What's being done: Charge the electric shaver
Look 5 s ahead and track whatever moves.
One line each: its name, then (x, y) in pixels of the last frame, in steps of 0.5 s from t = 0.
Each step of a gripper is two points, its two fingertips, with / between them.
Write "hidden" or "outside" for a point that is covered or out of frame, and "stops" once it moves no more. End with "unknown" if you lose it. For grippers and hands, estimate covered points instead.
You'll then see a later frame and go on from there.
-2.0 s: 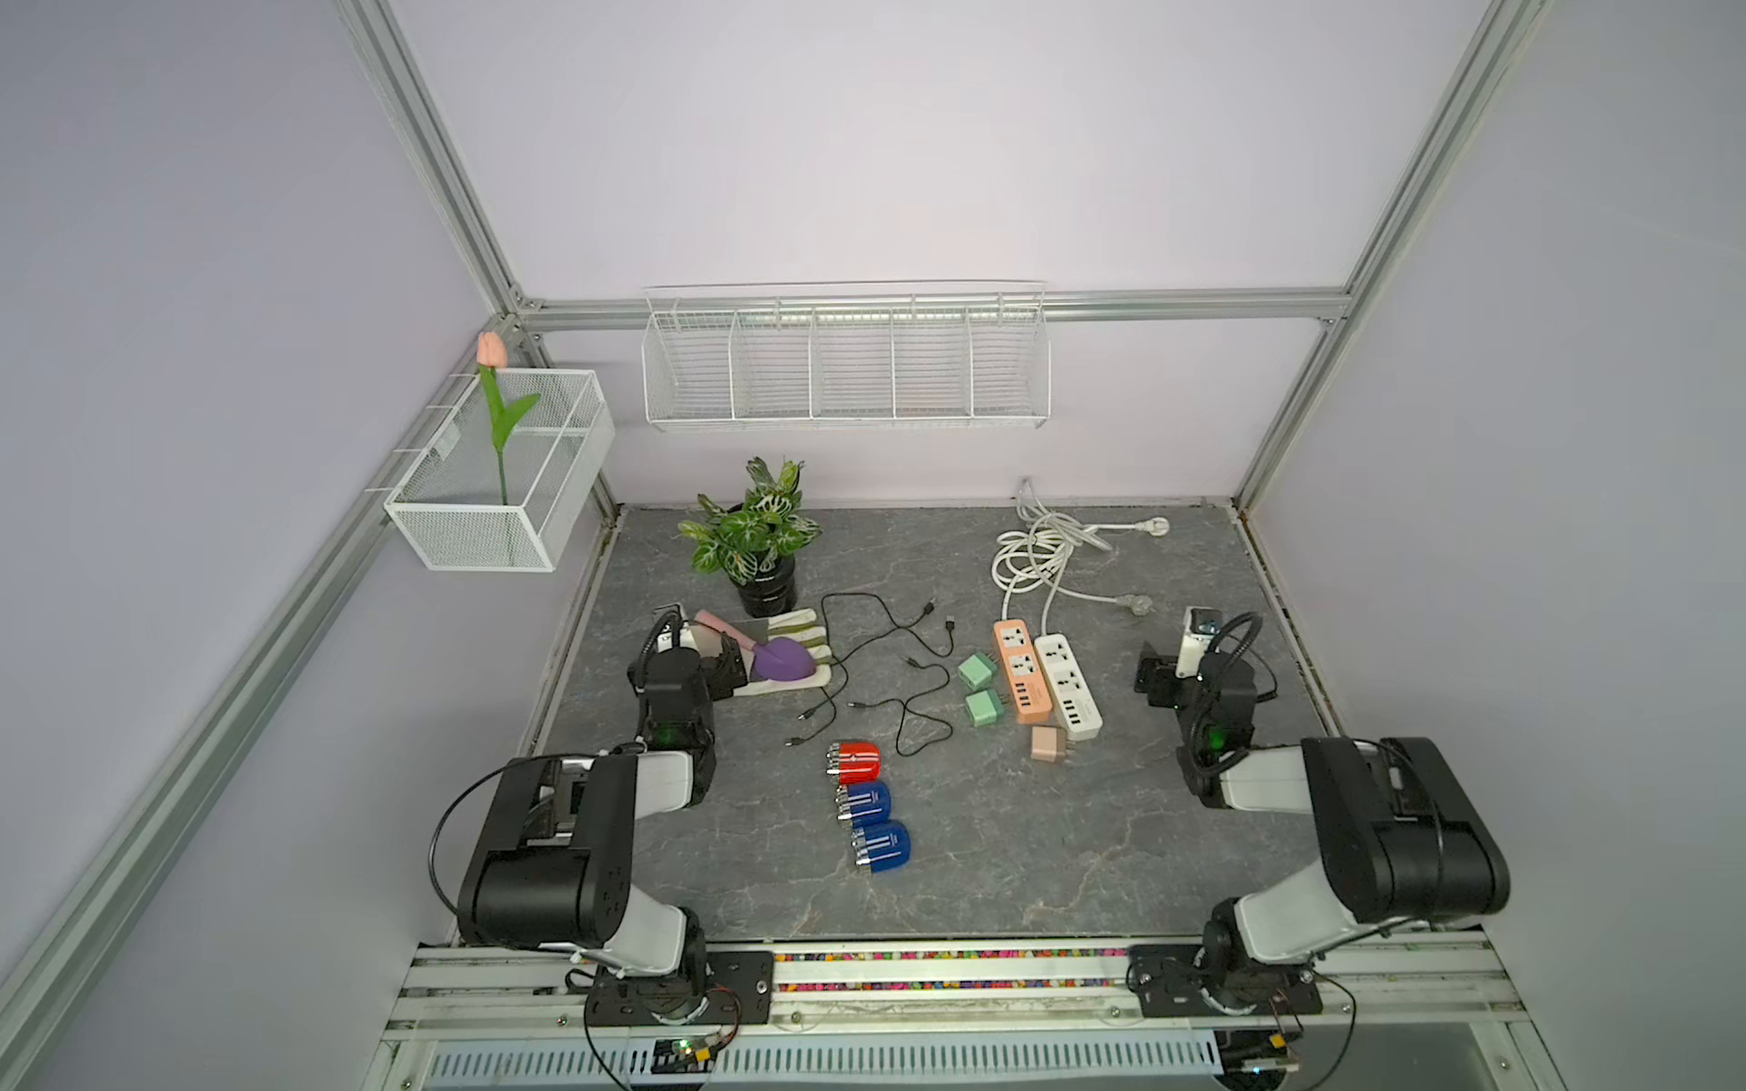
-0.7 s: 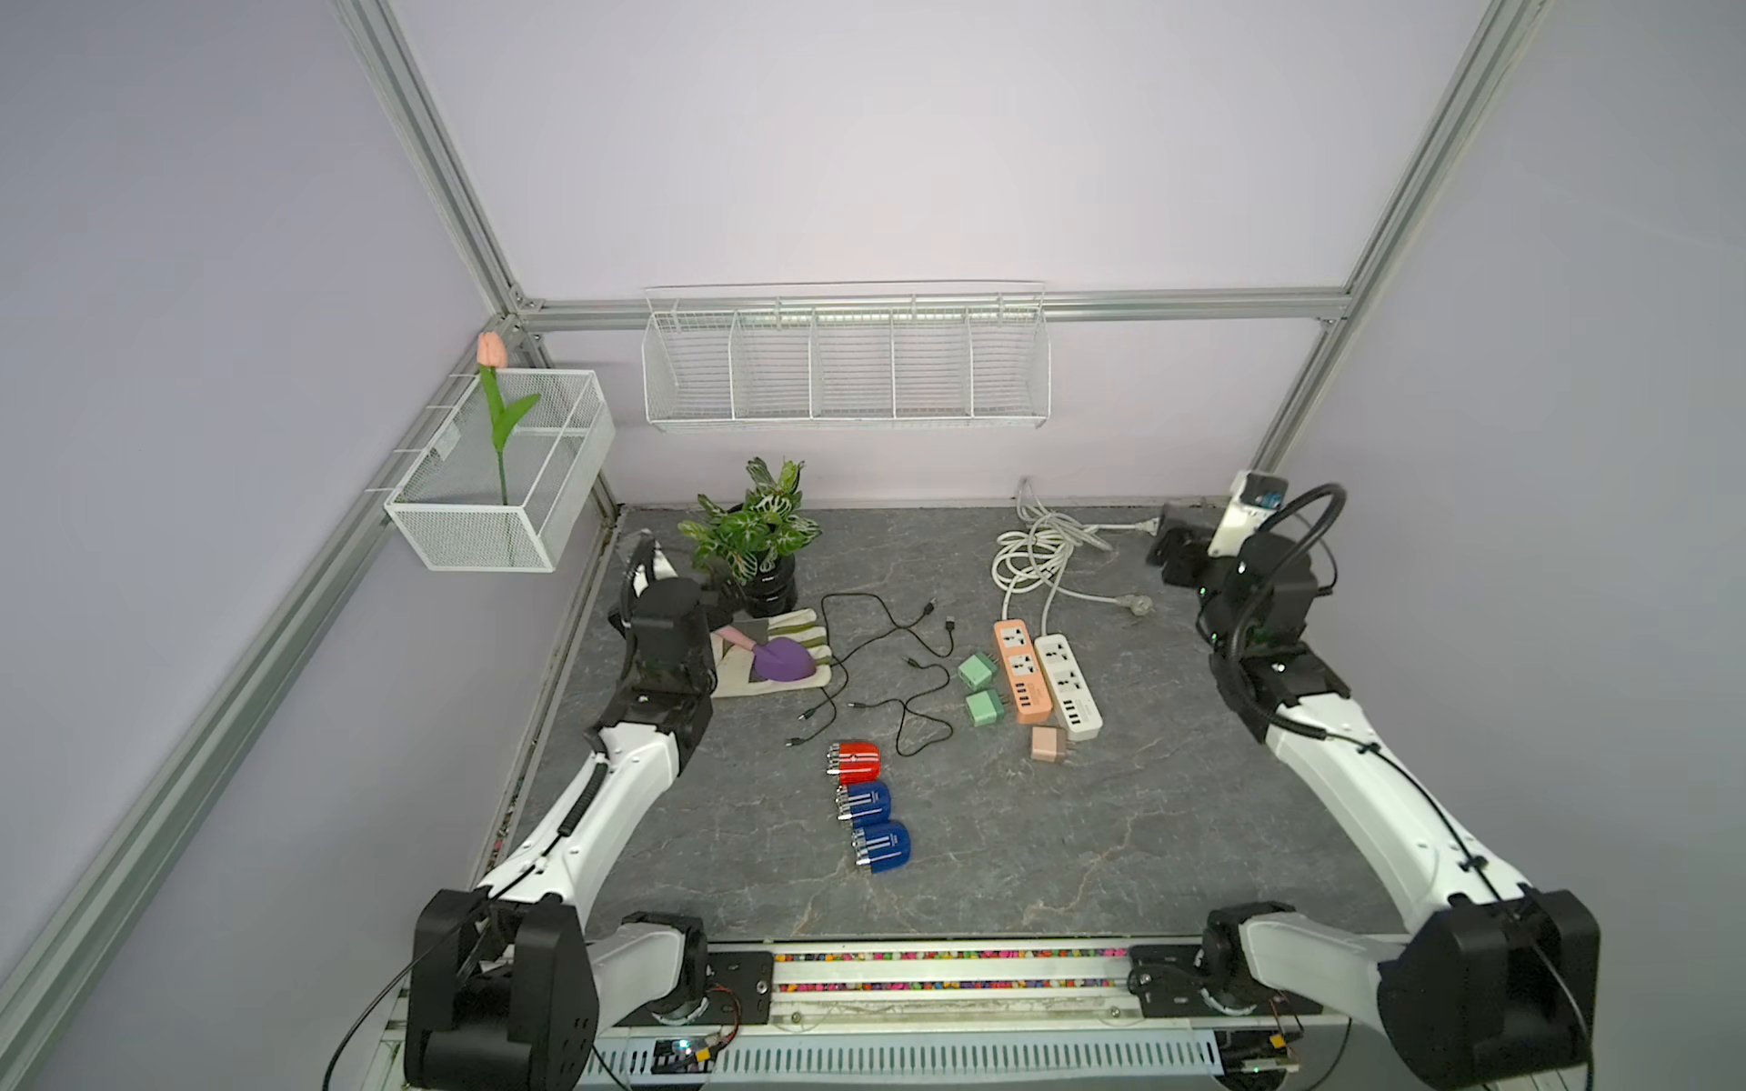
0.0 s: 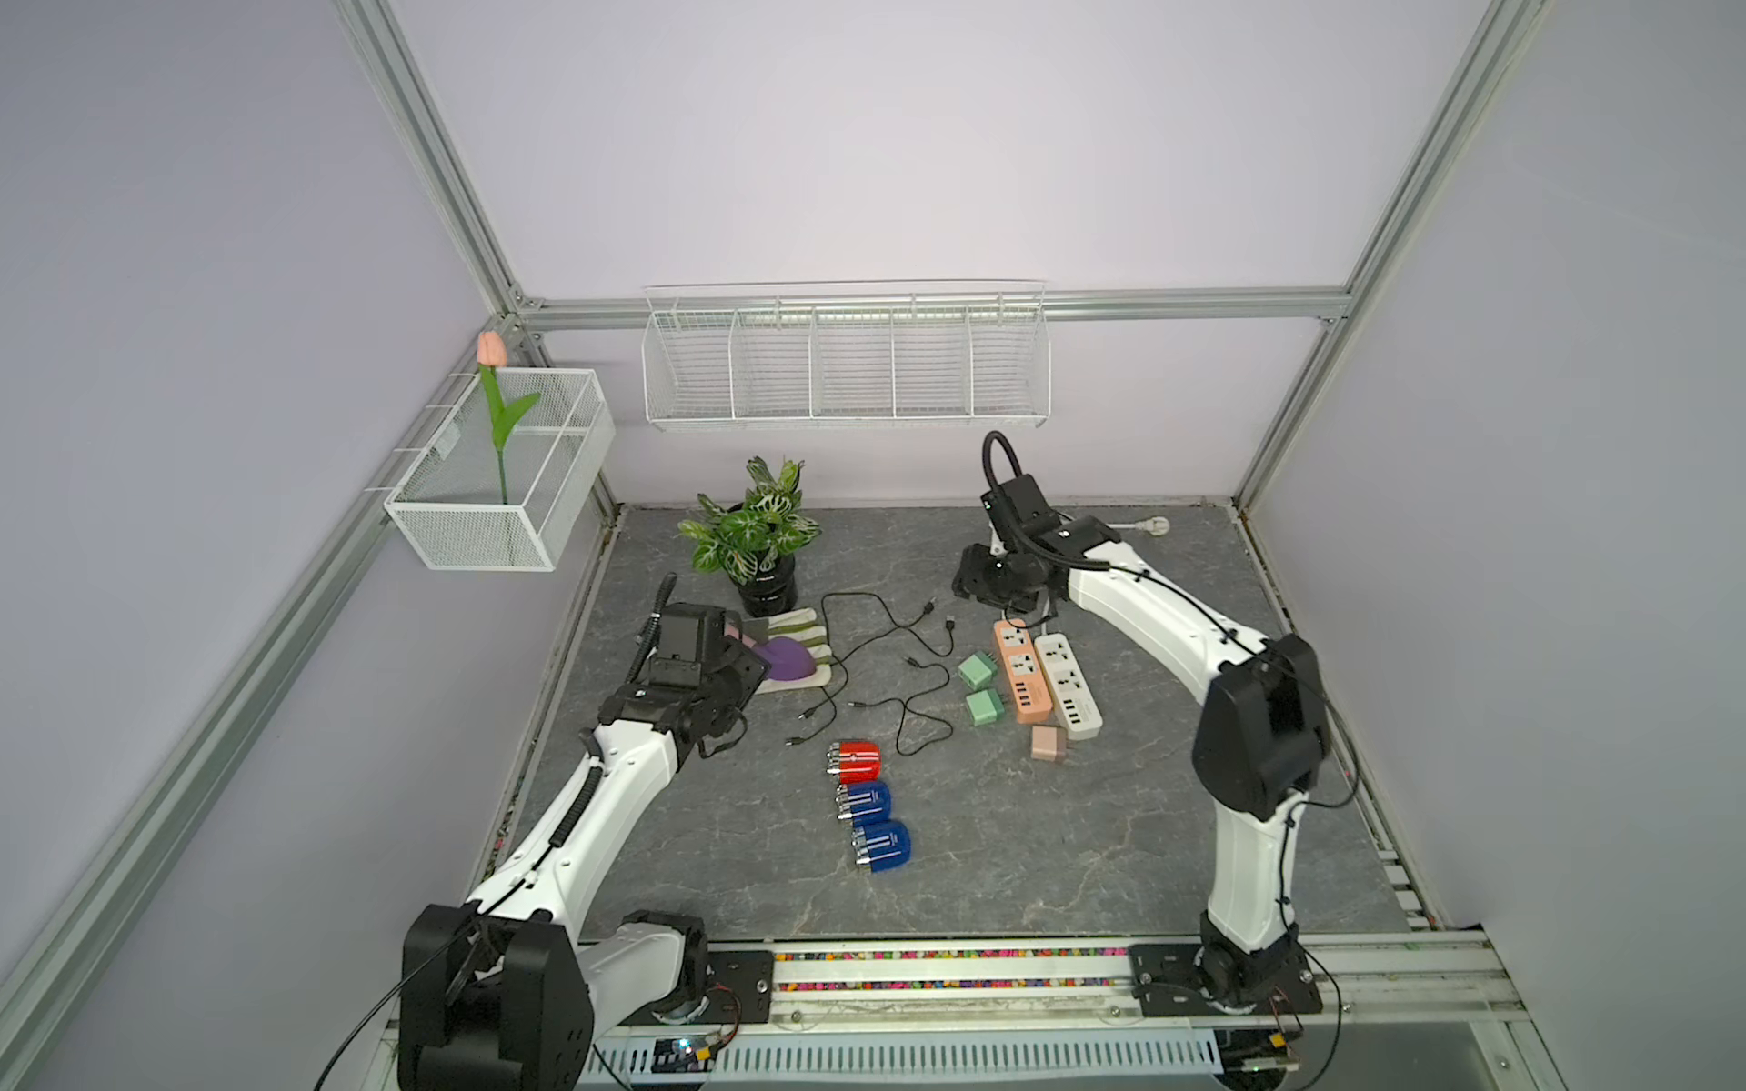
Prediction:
robot's left gripper: (736, 692)/(758, 659) (745, 697)/(764, 664) (745, 691)/(765, 660) (743, 696)/(764, 666) (755, 689)/(771, 660) (877, 622)/(883, 584) (943, 618)/(946, 578) (957, 602)/(959, 571) (963, 584)/(963, 578) stops
robot's right gripper: (955, 584)/(989, 594) (925, 591)/(952, 601) (927, 603)/(950, 613) (927, 600)/(941, 606) (931, 600)/(934, 602) (954, 544)/(956, 547) (966, 562)/(966, 565) (965, 568)/(966, 572) (969, 572)/(969, 576) (974, 560)/(977, 587) (970, 558)/(971, 578)

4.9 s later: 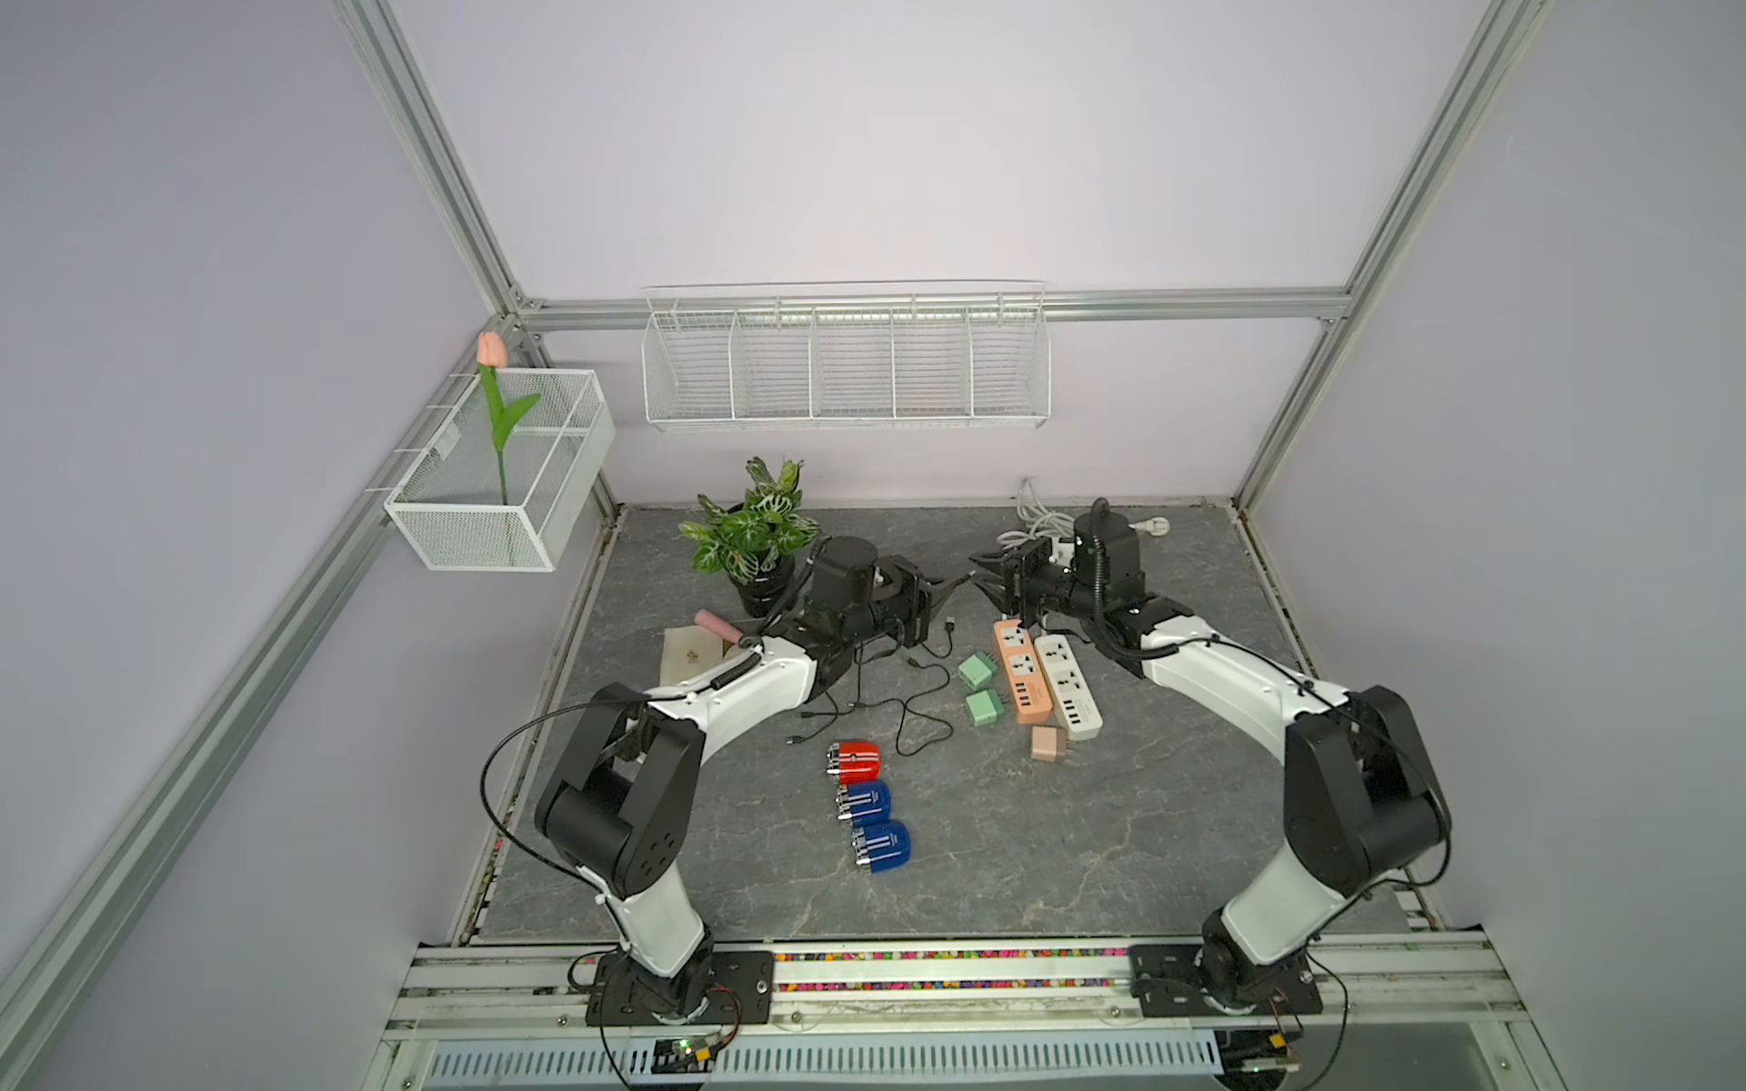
black charging cable: (873, 630) (873, 630) (873, 630) (873, 630) (873, 630) (868, 639) (862, 649) (846, 669) stops
green charger adapter: (977, 671) (977, 671) (977, 671) (977, 671) (977, 671) (977, 671) (977, 671) (977, 671) (977, 673) (970, 648) (952, 592)
robot's left gripper: (955, 583)/(955, 583) (955, 583)/(955, 583) (954, 589)/(956, 574) (961, 585)/(963, 572) (966, 578)/(966, 575) (964, 578)/(964, 575) (934, 595)/(935, 592) (913, 622)/(913, 619) (893, 624)/(894, 621) (891, 622)/(892, 619) (926, 600)/(927, 597)
robot's right gripper: (971, 556)/(972, 575) (972, 567)/(972, 576) (973, 572)/(973, 575) (971, 571)/(972, 573) (969, 570)/(969, 573) (971, 569)/(971, 572) (983, 582)/(997, 620) (970, 645)/(997, 678) (967, 660)/(992, 687) (961, 645)/(978, 665) (947, 574)/(948, 601)

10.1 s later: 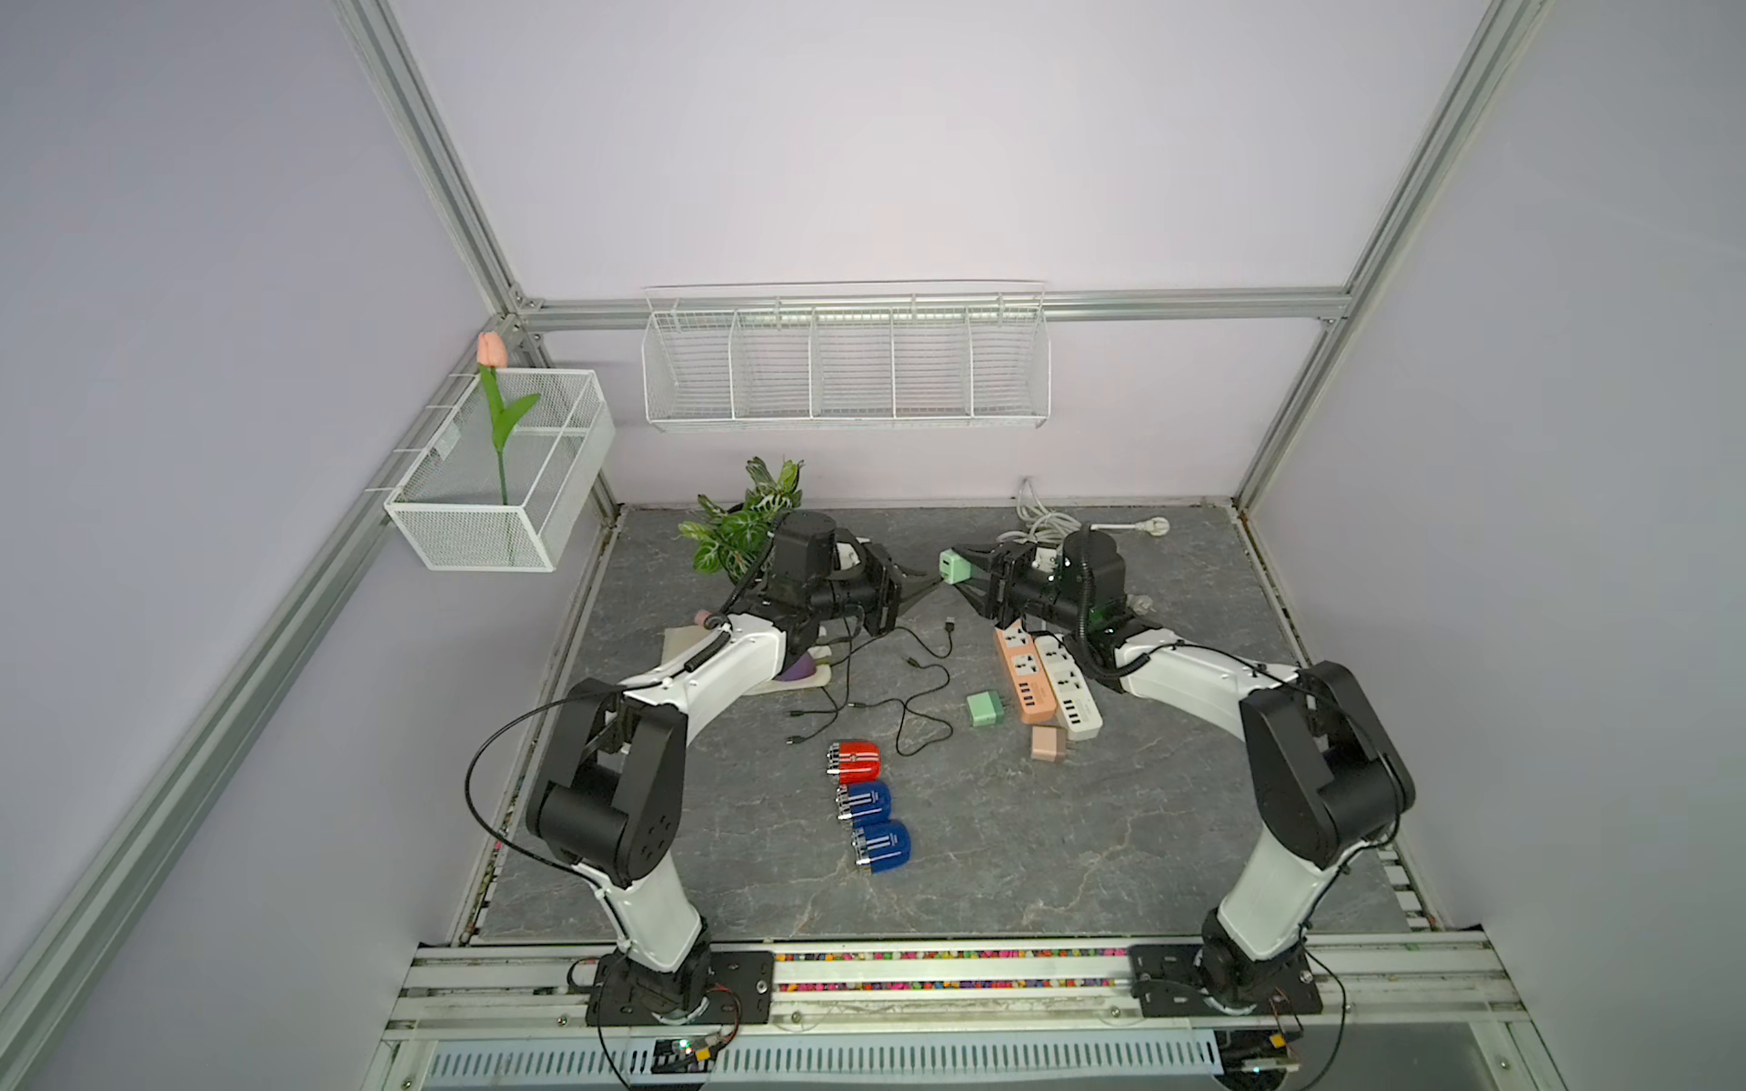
green charger adapter: (958, 567) (955, 556) (952, 565) (952, 559) (952, 550) (952, 553) (952, 556) (959, 576) (965, 596) stops
robot's left gripper: (938, 584)/(939, 581) (938, 573)/(938, 570) (934, 584)/(935, 581) (934, 579)/(935, 576) (938, 556)/(939, 554) (938, 557)/(938, 554) (896, 598)/(915, 572) (928, 588)/(958, 577) (953, 596)/(969, 592) stops
robot's right gripper: (952, 547)/(949, 573) (951, 537)/(948, 563) (948, 545)/(945, 570) (949, 541)/(946, 565) (951, 522)/(945, 545) (949, 525)/(944, 549) (948, 537)/(949, 564) (954, 573)/(958, 602) (957, 579)/(959, 609) stops

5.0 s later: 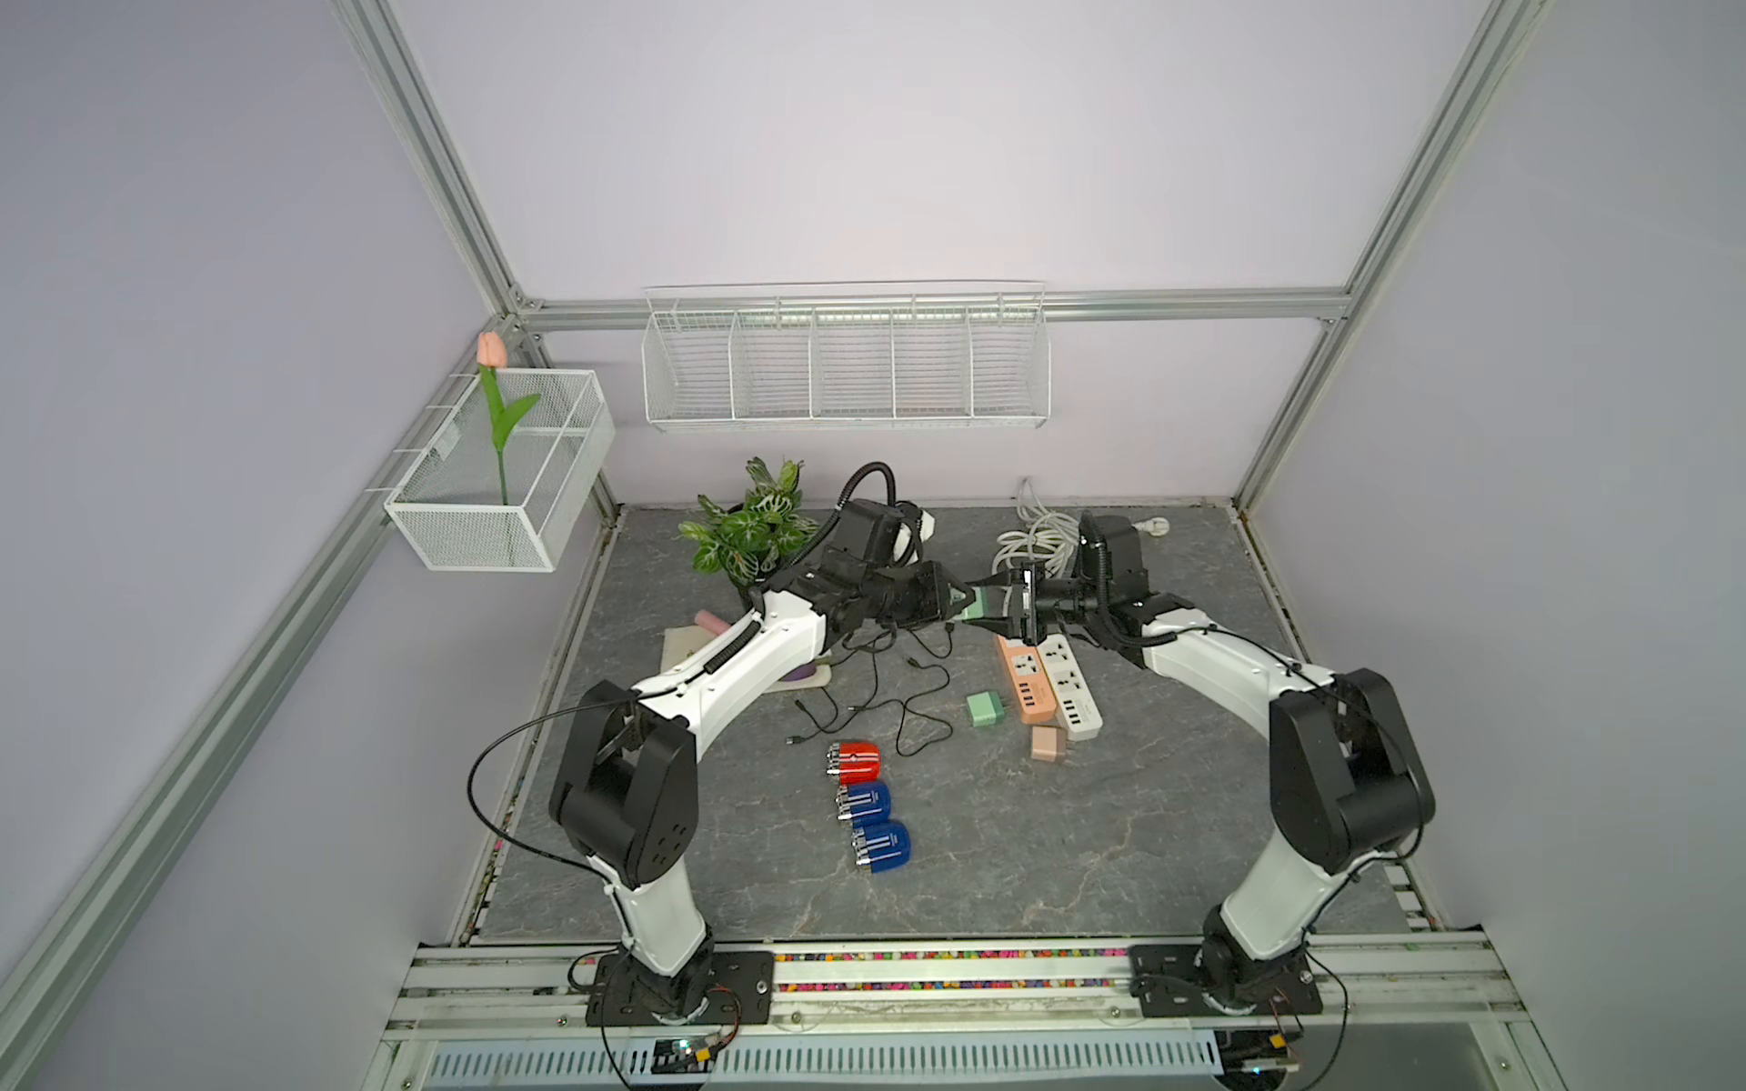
robot's right gripper: (961, 586)/(962, 616) (975, 568)/(977, 622) (991, 641)/(1028, 625) (962, 654)/(994, 617) (950, 626)/(965, 608) stops

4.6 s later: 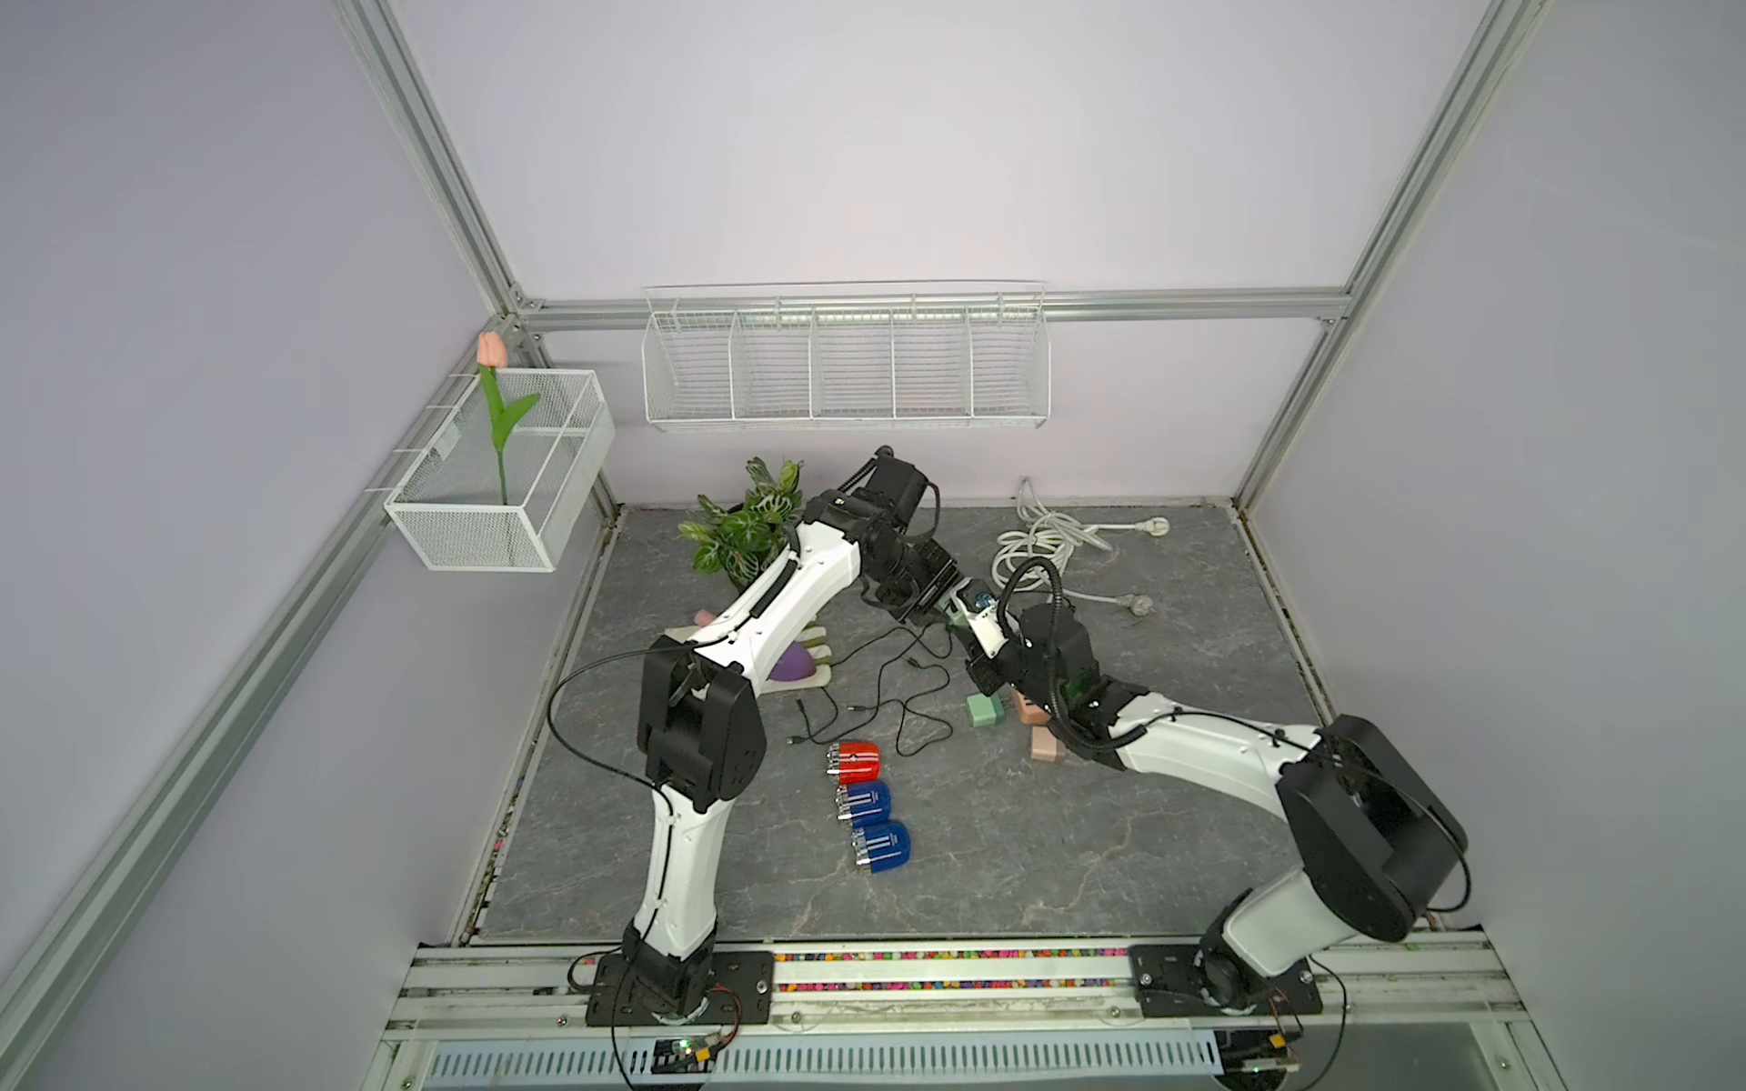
green charger adapter: (971, 611) (1002, 616) (1032, 621) (1048, 625) (1040, 631) (1036, 641) (1041, 644) (1037, 646) stops
robot's left gripper: (952, 619)/(971, 596) (942, 624)/(968, 596) (910, 610)/(948, 571) (905, 629)/(942, 595) (899, 646)/(935, 613) (899, 641)/(933, 608) (899, 641)/(932, 609) (897, 640)/(930, 608) (896, 640)/(928, 609) (888, 637)/(920, 604) (848, 654)/(876, 618)
robot's right gripper: (953, 627)/(967, 615) (956, 628)/(970, 617) (1005, 630)/(1020, 621) (1042, 642)/(1057, 639) (1034, 644)/(1049, 641) (1032, 654)/(1047, 651) (1032, 661)/(1047, 659) (1027, 659)/(1042, 656) (1023, 660)/(1037, 657) (1022, 669)/(1053, 663) (1033, 633)/(1079, 632)

